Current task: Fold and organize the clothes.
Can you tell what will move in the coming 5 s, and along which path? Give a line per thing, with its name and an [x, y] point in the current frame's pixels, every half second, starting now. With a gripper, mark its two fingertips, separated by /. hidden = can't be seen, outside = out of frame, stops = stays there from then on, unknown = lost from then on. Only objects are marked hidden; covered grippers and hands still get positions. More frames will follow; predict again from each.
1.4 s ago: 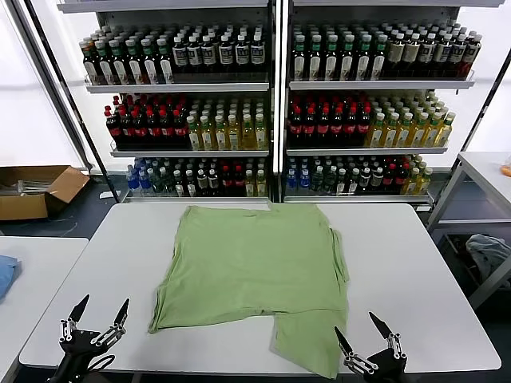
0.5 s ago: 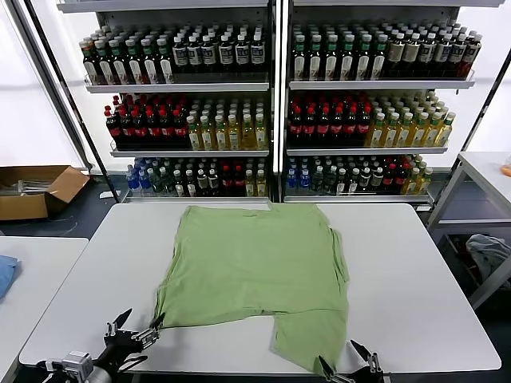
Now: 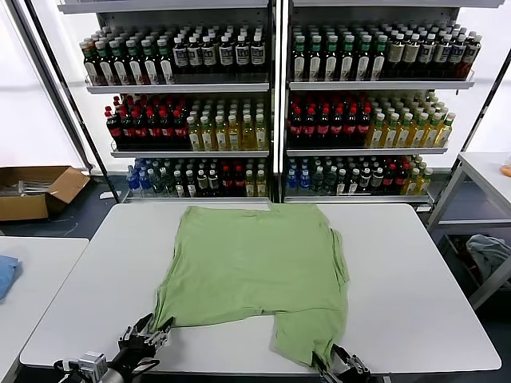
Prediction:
green polo shirt: [259, 274] [256, 276] [253, 279] [252, 281] [254, 272] [254, 262] [254, 259] [254, 259] [254, 259] [254, 259] [253, 265]
robot's left gripper: [150, 318]/[171, 320] [165, 321]/[168, 321] [159, 324]/[161, 324] [151, 329]/[153, 329] [154, 313]/[155, 313] [162, 278]/[163, 278] [167, 267]/[169, 267] [150, 274]/[168, 271] [148, 289]/[173, 286] [157, 292]/[167, 291] [161, 298]/[162, 298]
robot's right gripper: [330, 355]/[315, 362] [317, 351]/[315, 352] [319, 338]/[317, 339] [330, 345]/[328, 346] [334, 313]/[333, 314] [335, 276]/[334, 276] [325, 261]/[320, 263] [344, 268]/[322, 274] [344, 290]/[322, 297] [336, 302]/[330, 303] [334, 308]/[332, 308]

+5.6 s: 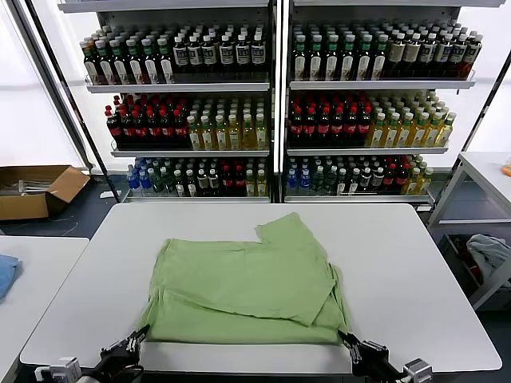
green polo shirt: [250, 289] [248, 302] [248, 302] [248, 302] [248, 302] [248, 302] [248, 302] [247, 301] [246, 301] [246, 310] [246, 322]
robot's left gripper: [146, 324]/[148, 323] [137, 342]/[144, 342] [116, 317]/[142, 317] [131, 270]/[158, 272] [148, 249]/[172, 251] [156, 251]/[180, 254] [164, 256]/[177, 258] [169, 249]/[171, 249] [163, 236]/[165, 236] [156, 261]/[158, 262] [149, 294]/[151, 294]
robot's right gripper: [341, 338]/[339, 339] [349, 344]/[340, 347] [355, 283]/[330, 292] [330, 232]/[308, 241] [310, 223]/[290, 230] [302, 231]/[285, 237] [291, 235]/[286, 237] [283, 228]/[281, 228] [291, 228]/[289, 228] [314, 258]/[313, 259] [332, 294]/[328, 295]

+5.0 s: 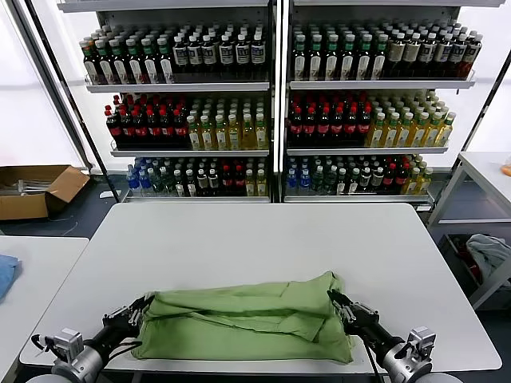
green polo shirt: [246, 322] [246, 322] [246, 322] [239, 320] [218, 317] [191, 311] [161, 302] [180, 308] [187, 312] stops
robot's left gripper: [149, 294]/[151, 294] [124, 297]/[145, 301] [127, 311]/[160, 312] [143, 323]/[160, 323] [143, 314]/[145, 314] [72, 272]/[74, 272] [84, 254]/[86, 254] [160, 264]/[162, 265] [211, 299]/[214, 300] [217, 301]/[239, 307] [151, 280]/[182, 281]
robot's right gripper: [332, 294]/[328, 295] [382, 284]/[360, 286] [414, 290]/[382, 290] [419, 289]/[387, 290] [419, 287]/[387, 287] [415, 282]/[383, 283] [416, 283]/[384, 285] [415, 286]/[383, 287] [413, 287]/[381, 288] [411, 290]/[379, 291] [408, 291]/[376, 293]

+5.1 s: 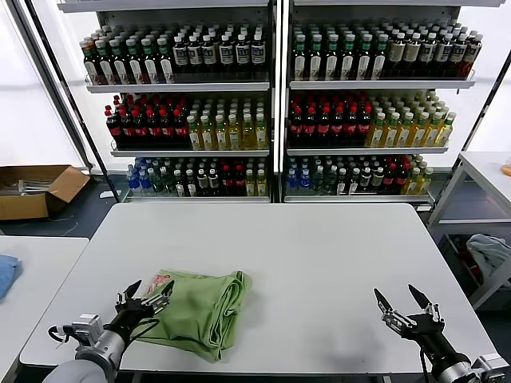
green polo shirt: [188, 312] [188, 312] [190, 312] [175, 304] [121, 287] [94, 282] [134, 289] [191, 301] [223, 310] [228, 312] [228, 312]
robot's left gripper: [143, 281]/[174, 281] [141, 294]/[170, 292] [153, 299]/[172, 297] [155, 295]/[158, 295] [81, 269]/[83, 268] [46, 254]/[49, 253] [106, 259]/[109, 258] [215, 283]/[217, 282] [254, 292]/[267, 291] [221, 268]/[250, 266] [182, 252]/[213, 247]
robot's right gripper: [408, 291]/[376, 293] [406, 292]/[374, 294] [405, 292]/[374, 294] [407, 290]/[375, 291] [402, 287]/[370, 289] [403, 289]/[371, 292] [401, 291]/[369, 293] [404, 292]/[371, 295] [386, 289]/[354, 294] [329, 299]/[300, 307] [280, 315]/[258, 324]

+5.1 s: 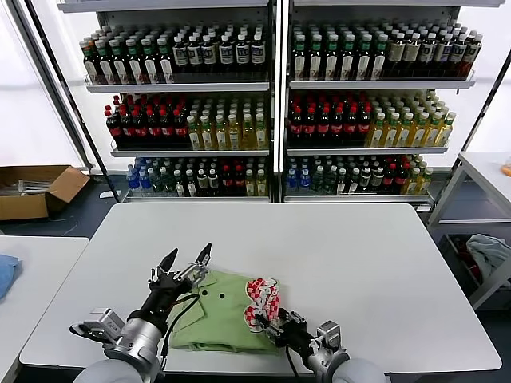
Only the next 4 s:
green polo shirt: [228, 312] [261, 309] [278, 307] [286, 306] [291, 306] stops
robot's left gripper: [178, 251]/[209, 246] [163, 249]/[194, 243] [166, 252]/[196, 245] [164, 256]/[195, 248] [164, 258]/[194, 250] [158, 256]/[188, 249] [136, 253]/[167, 251] [119, 258]/[152, 260] unknown
robot's right gripper: [275, 316]/[257, 325] [282, 316]/[279, 318] [340, 294]/[332, 299] [321, 282]/[298, 298] [295, 290]/[270, 306] [329, 255]/[299, 267] [402, 270]/[369, 275] [407, 286]/[374, 292] unknown

